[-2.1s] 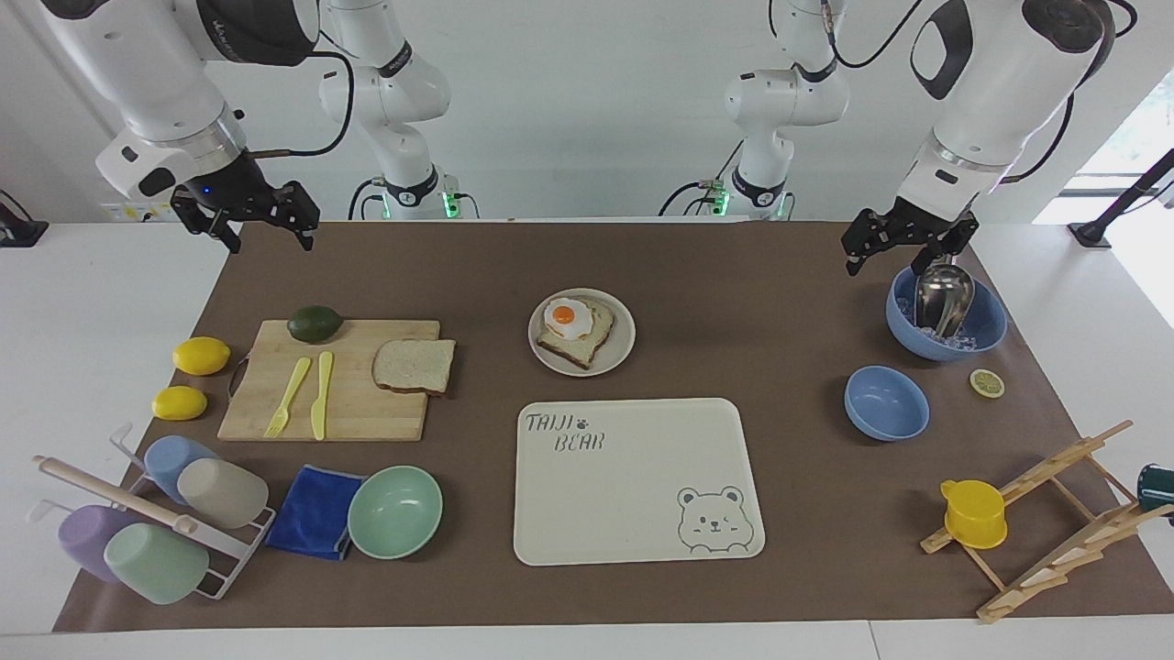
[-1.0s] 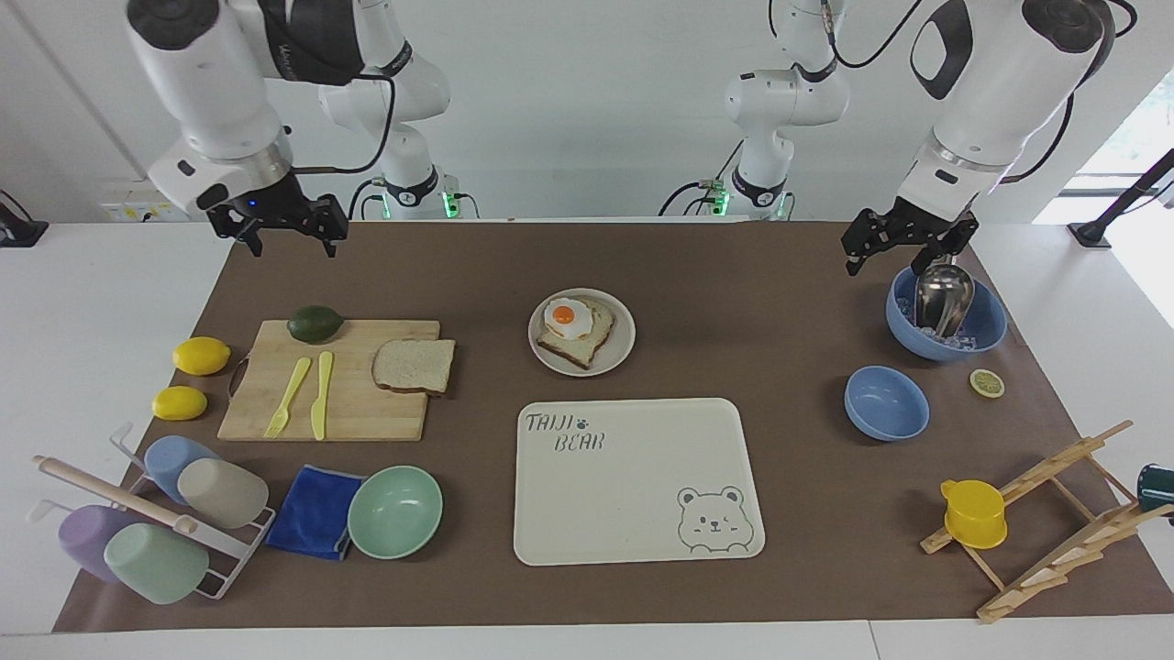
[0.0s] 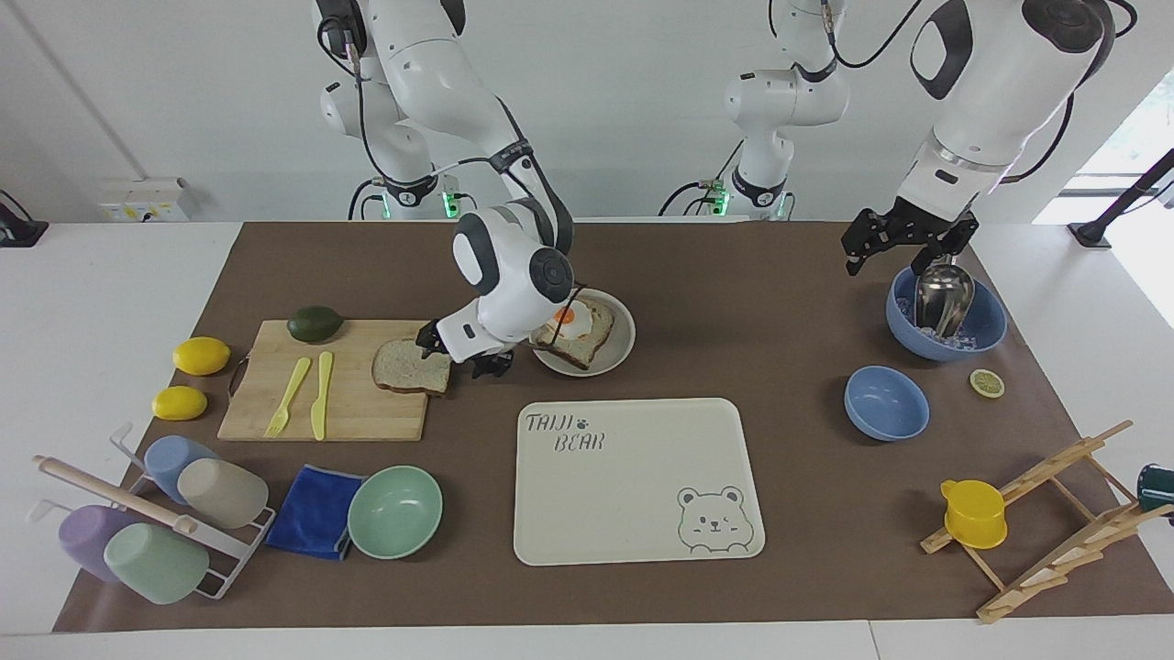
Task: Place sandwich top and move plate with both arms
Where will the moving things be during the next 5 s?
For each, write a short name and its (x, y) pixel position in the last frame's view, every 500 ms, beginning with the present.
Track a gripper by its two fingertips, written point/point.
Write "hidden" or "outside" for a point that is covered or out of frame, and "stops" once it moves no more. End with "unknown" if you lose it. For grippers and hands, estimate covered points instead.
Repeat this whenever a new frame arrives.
plain bread slice: (413, 365) (411, 367) (408, 367) (421, 344) (447, 305) (498, 293) (553, 308) (562, 321) (564, 325) stops
robot's right gripper: (426, 355)/(472, 374) (419, 355)/(463, 373) (417, 350)/(456, 365) (436, 350)/(442, 353) (470, 288)/(474, 289) (518, 268)/(522, 270) (565, 283)/(569, 284) (574, 298)/(577, 298) (581, 301)/(584, 302) (587, 302)/(607, 304) (573, 303)/(623, 307)

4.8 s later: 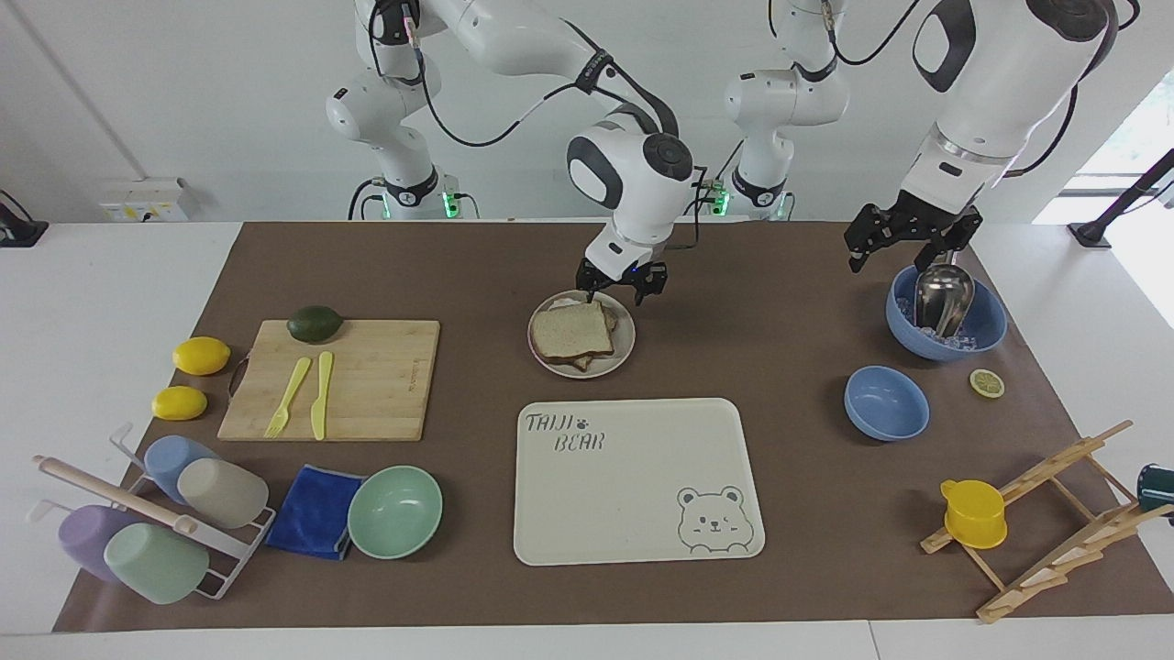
robot's left gripper: (859, 267)/(920, 266) (843, 291)/(901, 291) (756, 344)/(810, 349) (686, 359)/(737, 366) (649, 339)/(695, 346) (627, 331)/(665, 333) (625, 333)/(654, 332) (622, 329)/(641, 329) (621, 326)/(633, 326) (625, 326)/(626, 326) (641, 320)/(643, 320)
robot's right gripper: (590, 301)/(633, 303) (464, 296)/(523, 300) (348, 247)/(410, 248) (287, 226)/(348, 230) (274, 229)/(333, 234) (272, 236)/(333, 241) (267, 244)/(331, 247) (257, 248)/(322, 251) stops

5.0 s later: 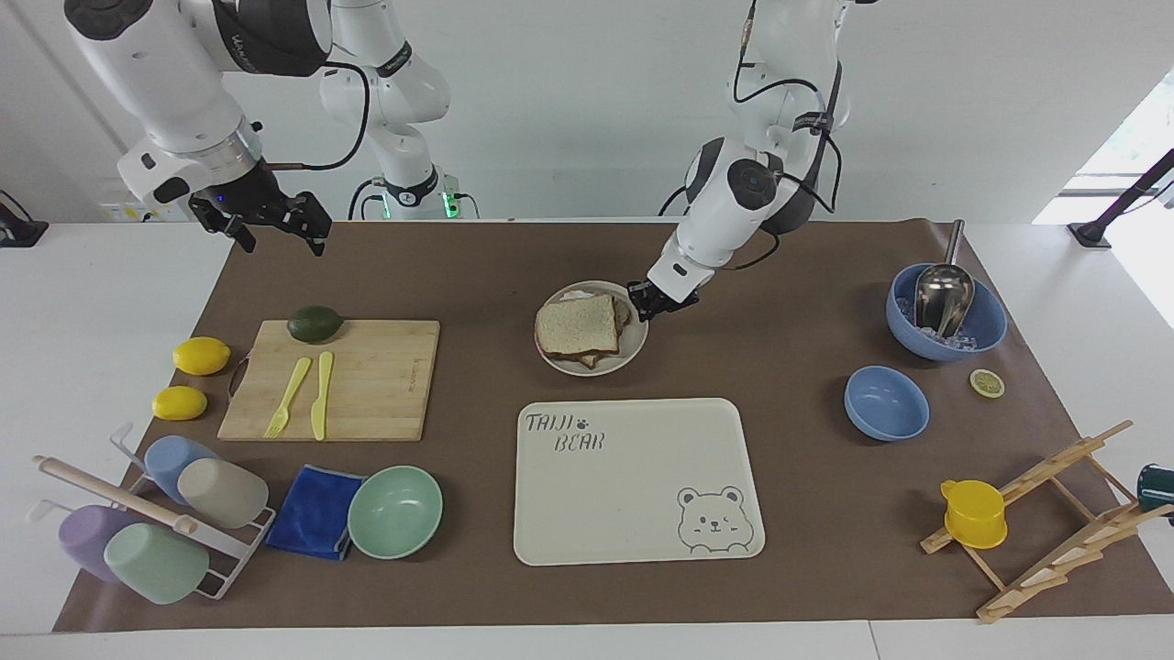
plain bread slice: (578, 325) (609, 360) (634, 446) (653, 483) stops
round white plate: (591, 328) (620, 361) (646, 445) (663, 482) stops
bread slice with fried egg: (585, 328) (614, 361) (640, 446) (656, 482) stops
robot's left gripper: (642, 320)/(644, 320) (677, 347)/(679, 346) (701, 429)/(703, 429) (715, 460)/(716, 459) (717, 466)/(735, 462) (781, 446)/(829, 435) (847, 352)/(901, 344) (830, 262)/(885, 256) (842, 271)/(902, 269) (858, 263)/(918, 260) (869, 271)/(931, 270)

